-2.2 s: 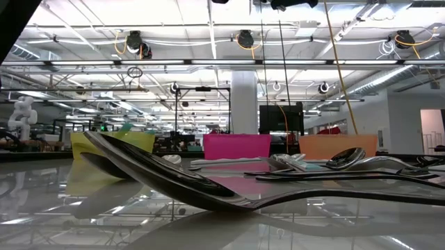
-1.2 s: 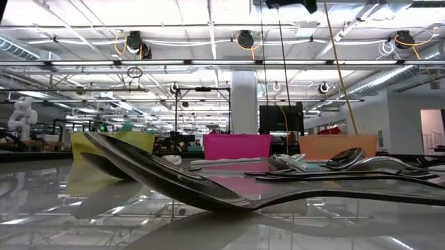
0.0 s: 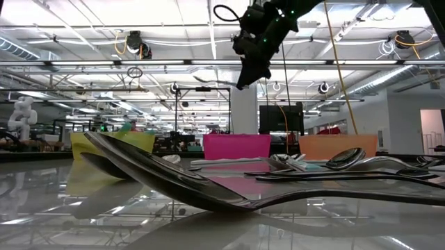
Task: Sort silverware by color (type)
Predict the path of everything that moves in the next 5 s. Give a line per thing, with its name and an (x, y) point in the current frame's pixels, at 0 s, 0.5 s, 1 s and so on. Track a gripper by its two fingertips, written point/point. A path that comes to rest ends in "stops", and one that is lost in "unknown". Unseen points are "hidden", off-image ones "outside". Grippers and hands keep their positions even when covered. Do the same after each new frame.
robot's left gripper: outside (209, 33)/(217, 25) (189, 41)/(198, 32) (184, 47)/(193, 39) (182, 49)/(190, 41) (177, 49)/(186, 40) (133, 61)/(144, 53) (126, 82)/(141, 73) (122, 78)/(143, 69) (131, 100)/(165, 89) (141, 144)/(176, 137)
robot's right gripper: (240, 89)/(241, 90) (247, 117)/(248, 117) (254, 133)/(254, 133) (254, 137)/(255, 137) (254, 138)/(256, 138) (257, 118)/(260, 119) (269, 77)/(273, 80) (286, 58)/(288, 63) (319, 48)/(319, 52) (377, 61)/(377, 67) (387, 56)/(385, 64)

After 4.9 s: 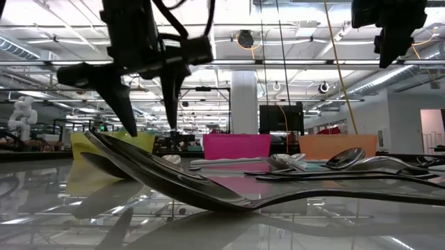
spoon with light blue handle: (167, 162) (167, 162) (165, 162) (200, 96) (234, 29) (246, 17) (256, 7) (256, 7) (257, 5) (262, 2) (269, 5)
robot's left gripper: (136, 137)/(172, 130) (147, 164)/(181, 158) (152, 172)/(164, 171) (182, 140)/(184, 140) (237, 43)/(238, 42) (259, 9)/(259, 8) (259, 8)/(260, 7) (259, 8)/(260, 7) (261, 6)/(261, 5) (263, 1)/outside outside
robot's right gripper: (386, 58)/(384, 66) (390, 50)/(387, 59) (385, 46)/(381, 55) (373, 41)/(370, 50) outside/(315, 7) outside/(296, 9) outside/(278, 16) outside/(268, 15) outside/(267, 9) (270, 6)/(270, 10) (282, 10)/(282, 14)

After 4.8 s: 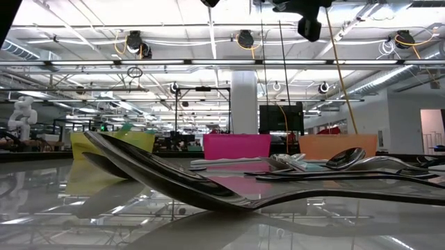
spoon with light blue handle: (266, 1) (273, 10) (258, 27) (244, 45) (235, 66) (236, 94) (236, 109) (233, 116) (229, 123) hidden hidden
robot's left gripper: outside outside outside outside outside (222, 17)/(222, 17) (197, 37)/(197, 37) (200, 32)/(200, 32) (203, 26)/(203, 26) stops
robot's right gripper: (275, 5)/(275, 8) (282, 18)/(282, 21) (277, 31)/(277, 34) (255, 48)/(255, 50) (252, 78)/(253, 80) (258, 105)/(258, 106) (263, 128)/(263, 128) (256, 129)/(256, 129) (255, 135)/(256, 136) (257, 144)/(257, 144) (260, 144)/(261, 146)

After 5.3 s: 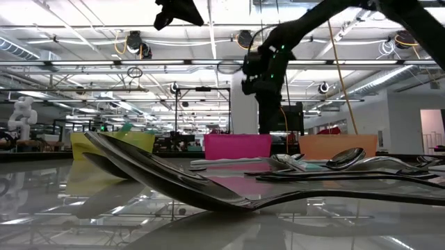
robot's left gripper: (203, 24)/(203, 24) (190, 35)/(190, 34) (193, 73)/(197, 70) (190, 118)/(193, 117) (202, 127)/(206, 126) (204, 130)/(217, 127) (206, 130)/(220, 126) (219, 126)/(234, 122) (215, 152)/(228, 151) (212, 169)/(226, 171) (215, 179)/(222, 181)
robot's right gripper: (262, 123)/(264, 125) (266, 80)/(269, 83) (295, 74)/(296, 79) (321, 82)/(323, 86) (338, 87)/(341, 94) (336, 82)/(339, 90) (332, 81)/(334, 88) stops

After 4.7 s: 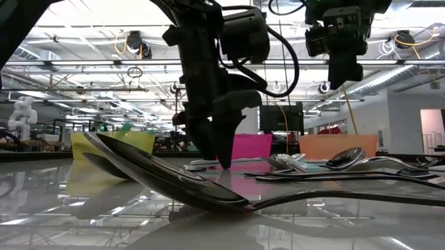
spoon with white handle: (242, 161) (243, 161) (243, 157) (244, 136) (246, 103) (250, 63) (245, 50) (233, 57) (222, 63) (185, 52) (202, 25)
robot's left gripper: (213, 174)/(225, 176) (218, 180)/(221, 181) (217, 170)/(219, 170) (220, 128)/(223, 128) (220, 120)/(222, 120) (239, 69)/(242, 68) (218, 41)/(220, 40) (236, 32)/(238, 31) (207, 55)/(210, 55) (174, 58)/(176, 58) (205, 30)/(207, 28)
robot's right gripper: (331, 81)/(333, 88) (331, 81)/(333, 88) (331, 81)/(332, 88) (329, 82)/(331, 89) (330, 63)/(333, 70) (325, 56)/(329, 63) (321, 54)/(324, 61) (312, 47)/(315, 55) (310, 43)/(313, 51) (304, 32)/(307, 40) (255, 23)/(258, 32)

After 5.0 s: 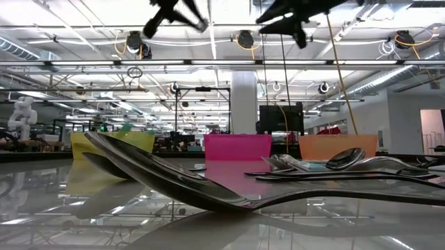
spoon with white handle: (202, 25) (204, 9) (204, 4) (206, 6) (209, 9) (213, 12) (218, 11) (226, 35) (233, 57) (234, 82) (234, 107)
robot's left gripper: (205, 30)/(207, 28) (218, 1)/outside (214, 3)/outside (216, 9)/(218, 6) (216, 11)/(217, 8) (216, 13)/(218, 9) outside outside outside (180, 14)/(189, 4) (173, 19)/(180, 9)
robot's right gripper: (255, 23)/(258, 32) (228, 14)/(231, 23) (224, 3)/(230, 16) (215, 5)/(223, 21) (209, 10)/(212, 18) (214, 19)/(215, 22) (230, 20)/(231, 22) (252, 31)/(253, 34) (259, 58)/(260, 61) (262, 78)/(262, 80) (261, 104)/(262, 106)

